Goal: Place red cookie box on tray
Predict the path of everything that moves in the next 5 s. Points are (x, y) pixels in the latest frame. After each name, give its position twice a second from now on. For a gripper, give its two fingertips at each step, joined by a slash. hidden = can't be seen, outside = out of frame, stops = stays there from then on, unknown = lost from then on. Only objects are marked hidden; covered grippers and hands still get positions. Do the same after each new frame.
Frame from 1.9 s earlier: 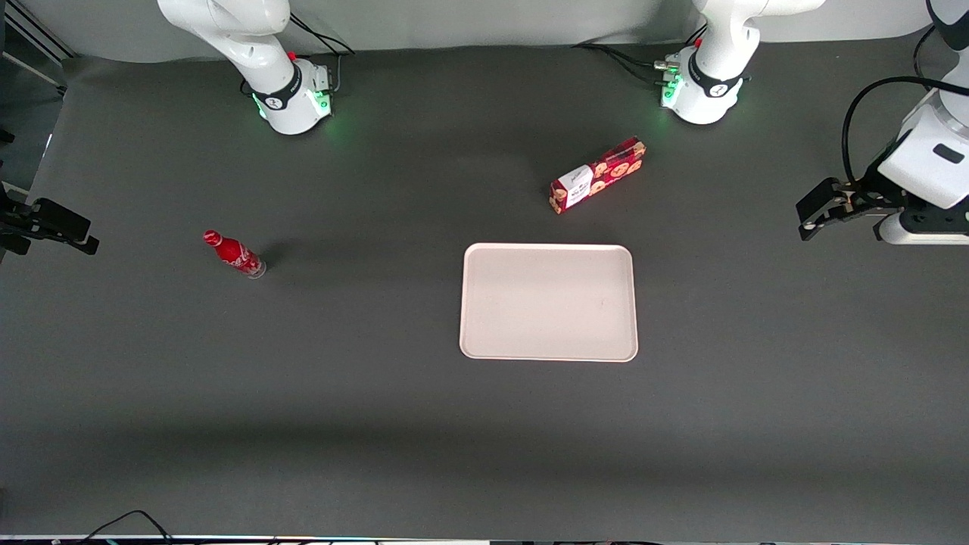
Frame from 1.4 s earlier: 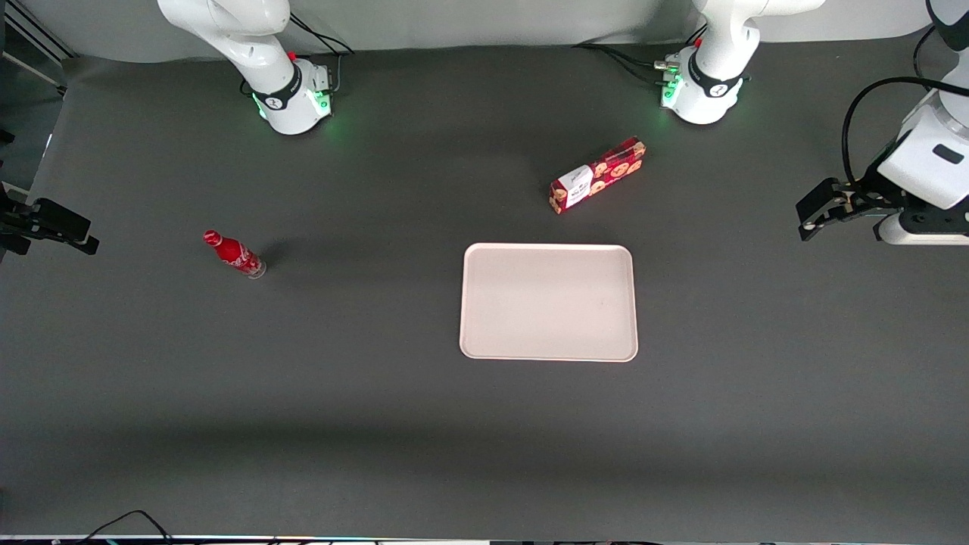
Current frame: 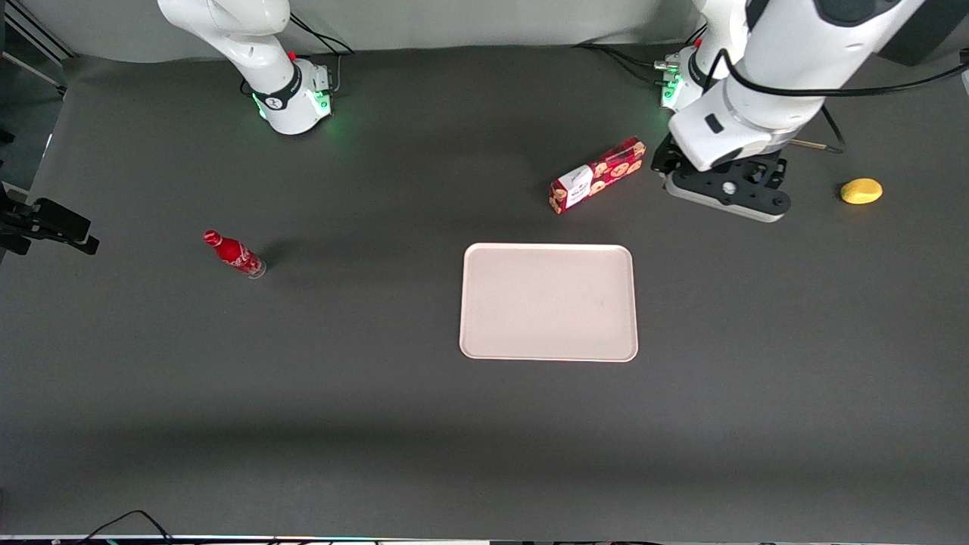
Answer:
gripper: (667, 184)/(728, 201) (650, 175)/(707, 193) (631, 168)/(679, 185) (600, 164)/(640, 181) (584, 155)/(617, 174) (573, 144)/(603, 164) (576, 147)/(604, 169) (579, 149)/(608, 171) (579, 150)/(607, 171) (591, 171)/(598, 177) (603, 189)/(604, 190)

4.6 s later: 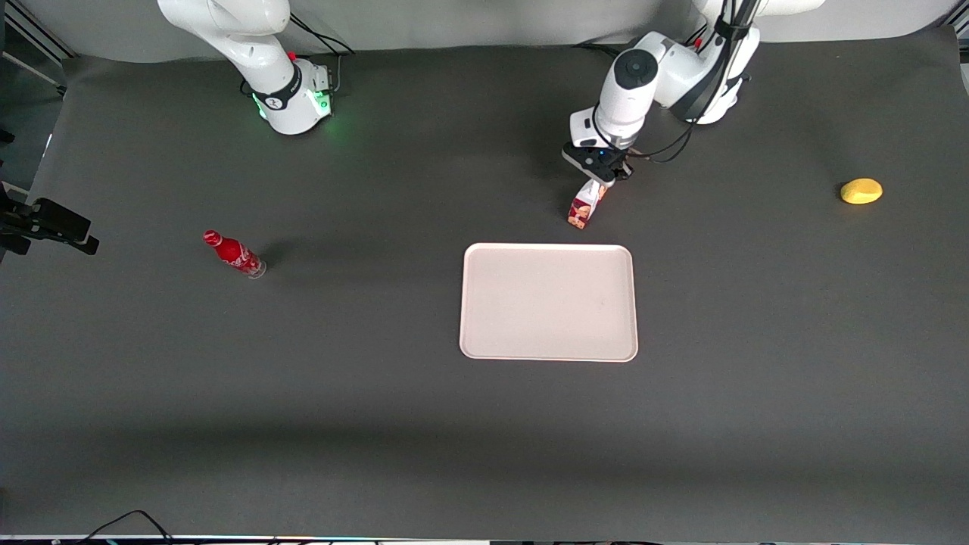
red cookie box: (600, 183) (603, 194) (609, 187) (623, 142) (626, 151) (607, 210) (600, 258) (604, 278) (608, 289) (611, 297) (612, 300)
gripper: (597, 177)/(601, 179) (602, 190)/(604, 192) (611, 188)/(613, 189) (620, 137)/(623, 138) (619, 149)/(622, 150) (597, 207)/(601, 207) (593, 265)/(596, 265) (602, 282)/(605, 282) (608, 295)/(610, 296) (609, 299)/(612, 300) (598, 299)/(624, 301)

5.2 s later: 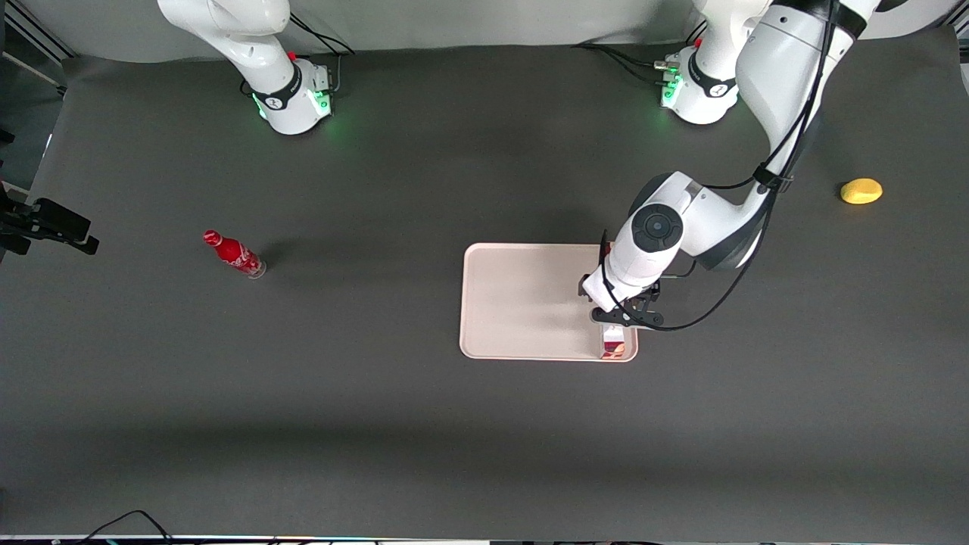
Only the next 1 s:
gripper: (591, 297)/(631, 301) (598, 300)/(643, 305) (653, 230)/(712, 234)

